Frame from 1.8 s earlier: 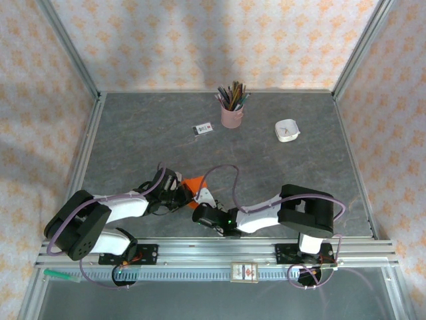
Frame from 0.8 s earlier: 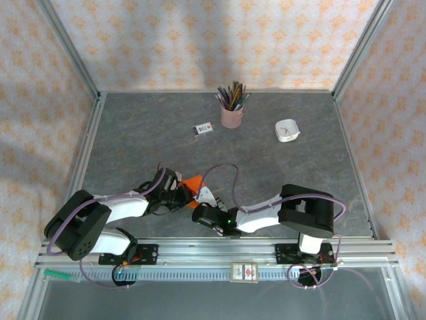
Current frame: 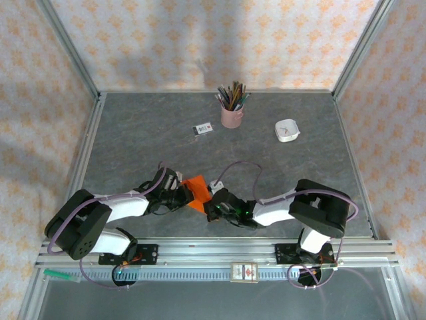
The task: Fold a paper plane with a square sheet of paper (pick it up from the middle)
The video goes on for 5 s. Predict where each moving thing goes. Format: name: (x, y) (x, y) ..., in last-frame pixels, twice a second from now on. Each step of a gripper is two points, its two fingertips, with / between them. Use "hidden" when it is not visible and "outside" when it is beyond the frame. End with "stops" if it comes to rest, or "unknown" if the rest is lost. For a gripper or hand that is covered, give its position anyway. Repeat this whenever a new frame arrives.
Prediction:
robot's left gripper: (194, 198)/(194, 198) (194, 198)/(194, 198) (194, 197)/(194, 197) (193, 194)/(194, 193) (197, 191)/(197, 190) (199, 192)/(200, 192) stops
robot's right gripper: (205, 204)/(205, 204) (205, 203)/(205, 203) (204, 204)/(204, 204) (205, 204)/(205, 204) (205, 203)/(205, 203) (205, 203)/(205, 203) (205, 203)/(205, 203) (205, 203)/(205, 203) (205, 203)/(205, 203) (206, 203)/(207, 203) (211, 198)/(213, 199)

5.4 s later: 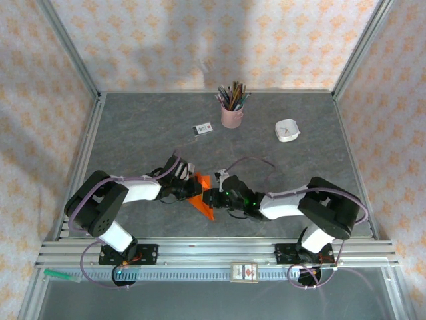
robot's right gripper: (202, 195)/(204, 195) (207, 202)/(208, 202) (209, 201)/(211, 201) (195, 207)/(197, 207) (202, 209)/(203, 208) (205, 210)/(206, 210) (208, 216)/(208, 216) (209, 221)/(209, 221) (212, 219)/(212, 219) (200, 206)/(200, 206) (206, 207)/(206, 207)

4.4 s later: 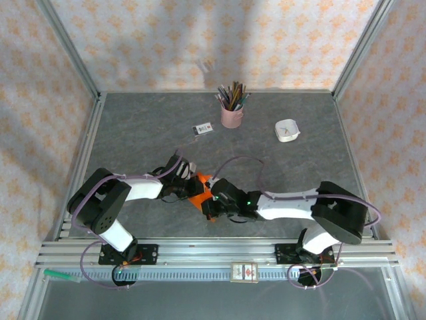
robot's left gripper: (203, 191)/(204, 191) (203, 191)/(204, 190) (203, 190)/(204, 190) (207, 191)/(209, 190) (211, 196)/(212, 196) stops
robot's right gripper: (203, 207)/(203, 207) (205, 207)/(205, 207) (208, 208)/(208, 208) (210, 209)/(210, 209) (210, 209)/(210, 209) (210, 209)/(210, 209) (212, 216)/(212, 216) (218, 224)/(218, 224) (210, 206)/(210, 206) (214, 211)/(214, 211) (215, 212)/(215, 212)

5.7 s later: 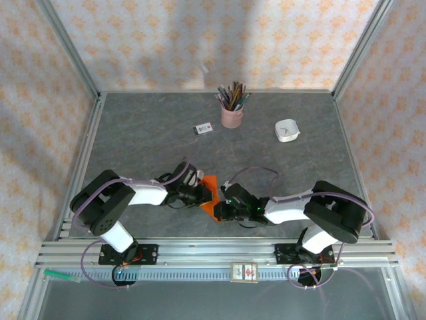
orange folded paper: (208, 195) (207, 193) (206, 193) (205, 193) (204, 193) (206, 190) (222, 177) (225, 180) (217, 181) (215, 182) (214, 183)
robot's left gripper: (211, 199)/(212, 199) (207, 186)/(208, 185) (201, 170)/(203, 169) (194, 166)/(198, 164) (189, 174)/(194, 171) (188, 175)/(193, 173) (184, 174)/(189, 171) (163, 168)/(169, 164) (159, 169)/(165, 164) (175, 178)/(181, 173) (181, 181)/(187, 176)
robot's right gripper: (215, 212)/(215, 212) (214, 211)/(214, 211) (214, 212)/(214, 212) (213, 209)/(215, 208) (210, 196)/(217, 196) (212, 199)/(214, 199) (231, 170)/(231, 170) (218, 188)/(218, 188) (200, 194)/(205, 192) (220, 181)/(226, 180) (221, 190)/(223, 190)

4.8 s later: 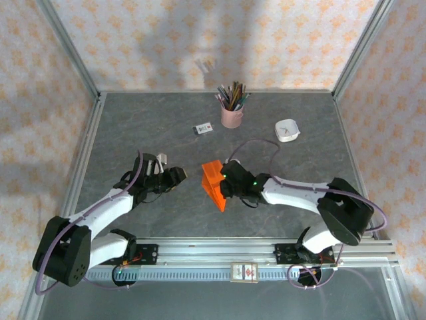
orange folded paper: (215, 182) (212, 183) (209, 185) (208, 186) (208, 186) (204, 187) (214, 189) (217, 189) stops
robot's left gripper: (180, 180)/(186, 175) (182, 181)/(189, 176) (186, 182)/(193, 178) (203, 197)/(206, 196) (207, 194)/(208, 193) (202, 198)/(202, 198) (213, 197)/(213, 197) stops
robot's right gripper: (224, 187)/(227, 186) (216, 191)/(217, 191) (207, 196)/(209, 197) (226, 174)/(230, 176) (233, 178)/(237, 179) (231, 181)/(236, 182) (229, 185)/(237, 187) (226, 187)/(235, 190) (225, 188)/(234, 190) (227, 187)/(234, 189) (227, 178)/(234, 180)

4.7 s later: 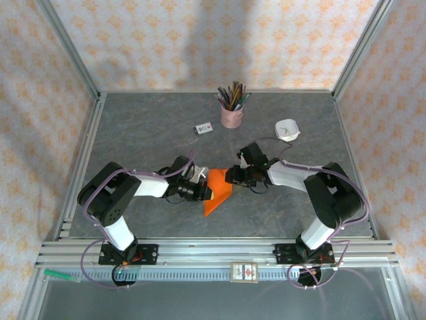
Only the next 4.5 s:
robot's left gripper: (213, 198)/(214, 198) (213, 198)/(214, 198) (213, 198)/(214, 197) (214, 192)/(220, 194) (209, 193)/(217, 197) (206, 191)/(217, 197) (205, 193)/(218, 203) (207, 193)/(221, 205) (208, 193)/(222, 205) (209, 192)/(220, 202)

